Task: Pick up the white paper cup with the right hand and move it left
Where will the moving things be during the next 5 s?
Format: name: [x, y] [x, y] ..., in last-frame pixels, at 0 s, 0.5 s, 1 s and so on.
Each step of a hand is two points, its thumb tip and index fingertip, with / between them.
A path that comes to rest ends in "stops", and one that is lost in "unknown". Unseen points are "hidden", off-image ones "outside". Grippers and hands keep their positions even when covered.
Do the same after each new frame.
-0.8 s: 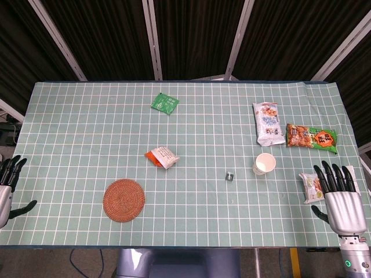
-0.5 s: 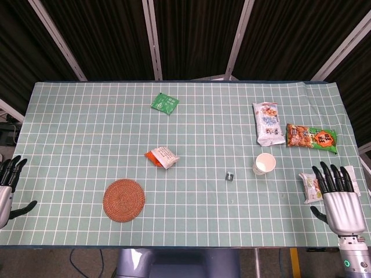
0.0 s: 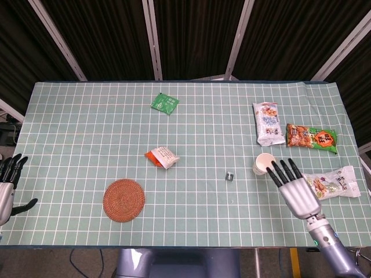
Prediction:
white paper cup: [264, 164] [265, 164] [270, 164] [271, 164] [262, 160] [258, 158] [259, 159] [261, 162] [262, 163] [262, 165] [258, 165]
right robot hand: [283, 194]/[267, 168] [285, 182]/[261, 156] [285, 175]/[264, 151] [279, 173]/[274, 153] [263, 169]/[260, 147] [257, 169]/[249, 142] [262, 174]/[247, 145] [267, 174]/[251, 143] [269, 172]/[258, 144] [268, 172]/[262, 147] [261, 173]/[260, 148]

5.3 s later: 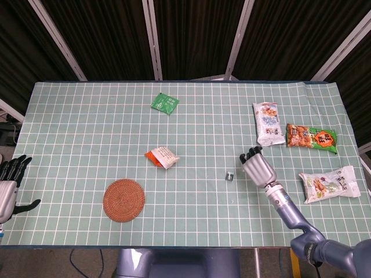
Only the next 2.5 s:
white paper cup: [255, 164] [237, 160] [225, 164] [223, 166] [227, 168] [230, 173]
right robot hand: [256, 173]/[258, 148] [237, 169]/[231, 148] [223, 171]/[220, 150] [220, 175]/[218, 151] [224, 179]/[223, 149] [225, 182]/[224, 150]

